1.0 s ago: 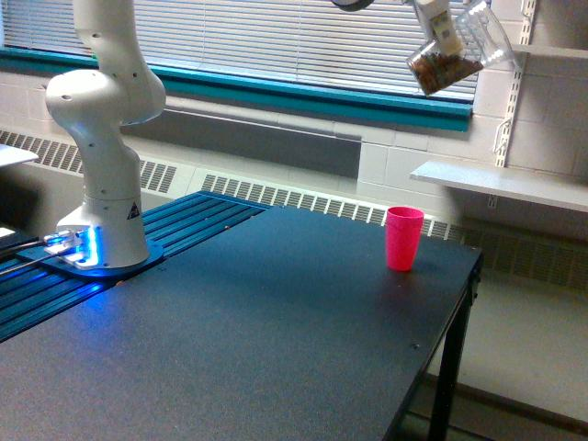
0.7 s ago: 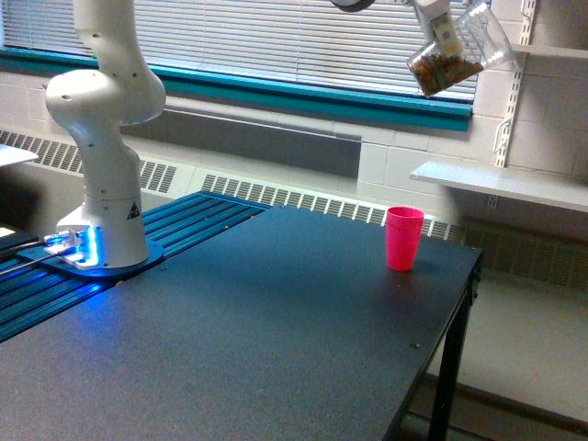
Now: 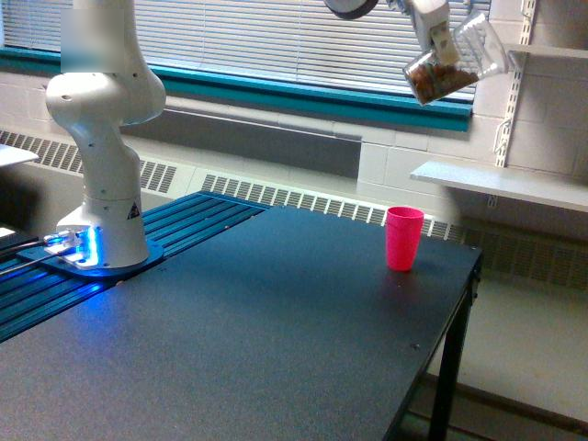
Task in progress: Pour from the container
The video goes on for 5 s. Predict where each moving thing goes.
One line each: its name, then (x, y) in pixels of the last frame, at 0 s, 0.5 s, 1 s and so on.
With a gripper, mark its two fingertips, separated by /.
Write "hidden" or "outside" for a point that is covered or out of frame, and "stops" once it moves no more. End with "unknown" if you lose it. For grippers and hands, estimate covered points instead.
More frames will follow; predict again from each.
clear plastic cup: (455, 60) (442, 71) (428, 79) (409, 88) (390, 97) (370, 110) (354, 123) (348, 141) (352, 155) (363, 166) (368, 173)
brown beans: (437, 81) (424, 91) (412, 96) (393, 104) (374, 112) (356, 123) (340, 136) (335, 153) (339, 167) (351, 177) (357, 183)
gripper: (453, 67)/(453, 69) (439, 79)/(439, 80) (426, 84)/(426, 86) (408, 97)/(408, 98) (387, 103)/(387, 104) (367, 114)/(367, 115) (350, 128)/(350, 128) (345, 145)/(345, 145) (349, 160)/(349, 161) (360, 171)/(359, 171) (366, 176)/(365, 176)

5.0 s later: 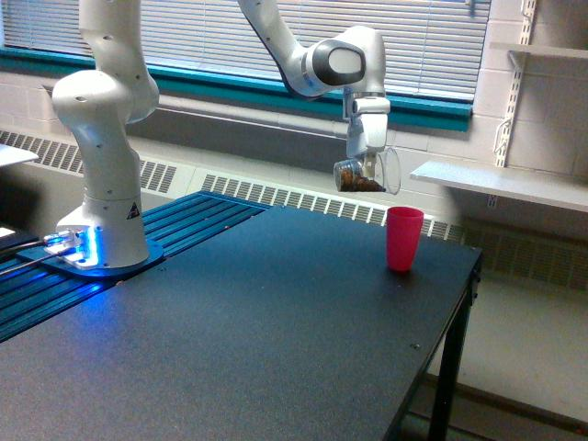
clear plastic cup: (368, 173) (370, 178) (372, 181) (373, 182) (374, 184) (376, 187) stops
brown beans: (357, 183) (360, 188) (364, 191) (365, 192) (367, 195) (367, 197) (370, 199) (372, 199) (375, 200) (386, 204) (395, 209)
gripper: (366, 176)/(365, 176) (367, 182)/(366, 182) (368, 184)/(367, 185) (371, 185)/(370, 185) (369, 189)/(368, 188) (372, 189)/(371, 189) stops

